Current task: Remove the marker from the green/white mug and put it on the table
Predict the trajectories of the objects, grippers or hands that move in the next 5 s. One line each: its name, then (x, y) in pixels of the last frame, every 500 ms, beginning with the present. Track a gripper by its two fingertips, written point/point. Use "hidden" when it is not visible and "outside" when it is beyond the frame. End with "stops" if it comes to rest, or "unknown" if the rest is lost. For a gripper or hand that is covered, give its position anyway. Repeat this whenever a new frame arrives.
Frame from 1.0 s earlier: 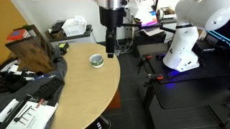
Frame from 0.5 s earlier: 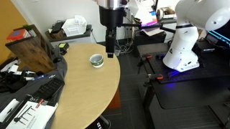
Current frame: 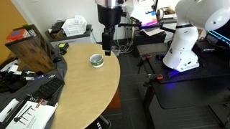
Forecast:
gripper: (110, 43)/(108, 55) (101, 37)/(94, 47) (99, 40)/(88, 46) (98, 49)/(87, 53) (99, 54)/(88, 57) (99, 54)/(88, 57) (101, 52)/(91, 54) (98, 57)/(93, 58) (99, 59)/(93, 61) (99, 60)/(95, 61) (96, 60)/(95, 60)

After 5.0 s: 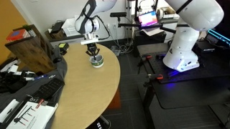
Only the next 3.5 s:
marker with blue cap: hidden hidden (93, 61) (94, 60) (96, 64) (99, 70) (101, 78) (100, 81)
gripper: (96, 60)/(95, 60) (98, 60)/(93, 61) (99, 61)/(93, 62) (97, 60)/(94, 60) (98, 57)/(95, 58) (101, 69)/(98, 70) (102, 77)/(100, 77) (101, 76)/(95, 75)

